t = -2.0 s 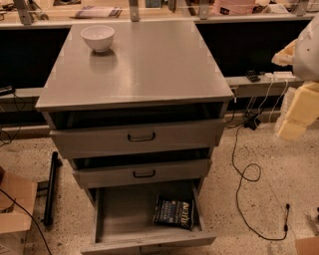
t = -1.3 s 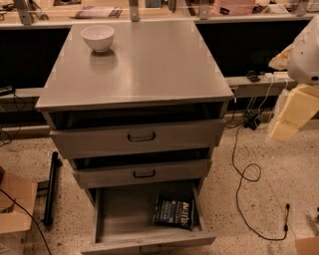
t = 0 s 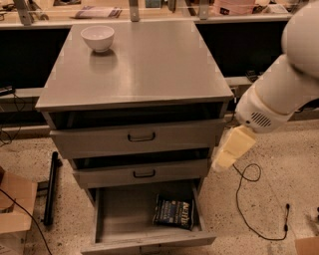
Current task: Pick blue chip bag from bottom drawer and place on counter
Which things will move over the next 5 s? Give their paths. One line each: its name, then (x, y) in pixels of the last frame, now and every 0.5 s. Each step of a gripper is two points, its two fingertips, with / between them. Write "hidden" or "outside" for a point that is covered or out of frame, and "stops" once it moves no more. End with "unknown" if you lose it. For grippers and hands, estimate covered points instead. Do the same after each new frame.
robot gripper: (215, 169)/(234, 130) (196, 183)/(211, 154) (188, 189)/(201, 164) (182, 193)/(194, 171) (168, 198)/(179, 181) (158, 203)/(169, 189) (157, 204)/(167, 190) (158, 209)/(166, 196) (159, 212)/(166, 200) (158, 213)/(165, 202) (152, 213)/(159, 202)

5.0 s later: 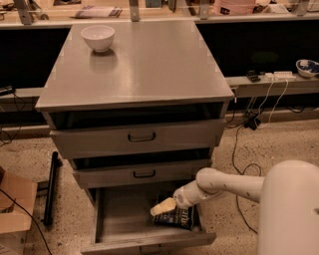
blue chip bag: (173, 212) (173, 212) (173, 212) (173, 212) (173, 212) (173, 213) (169, 217) (165, 222) (161, 223) (160, 220) (159, 217)
robot gripper: (152, 213)/(159, 202) (153, 211)/(160, 201) (153, 209)/(160, 200) (152, 207)/(160, 199) (154, 206)/(161, 198) (154, 209)/(161, 201) (157, 214)/(161, 207) (160, 214)/(163, 210) (159, 214)/(162, 212) (159, 211)/(160, 209) (158, 209)/(159, 206)

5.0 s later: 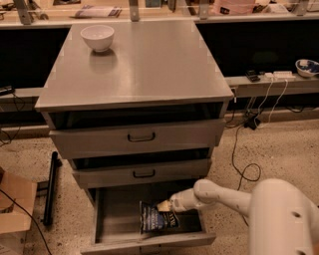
blue chip bag: (159, 217) (162, 215) (168, 207) (166, 213) (163, 219) (161, 212) (157, 179) (150, 136) (144, 91) (139, 55) (136, 36)
robot gripper: (158, 209)/(159, 206) (163, 207)/(163, 203) (170, 198)/(170, 194) (168, 203)/(168, 198) (166, 207)/(166, 202) (163, 199)/(164, 194) (159, 165)/(160, 160) (151, 121)/(151, 116) (143, 75)/(143, 70) (136, 38)/(136, 33) (132, 18)/(133, 13)

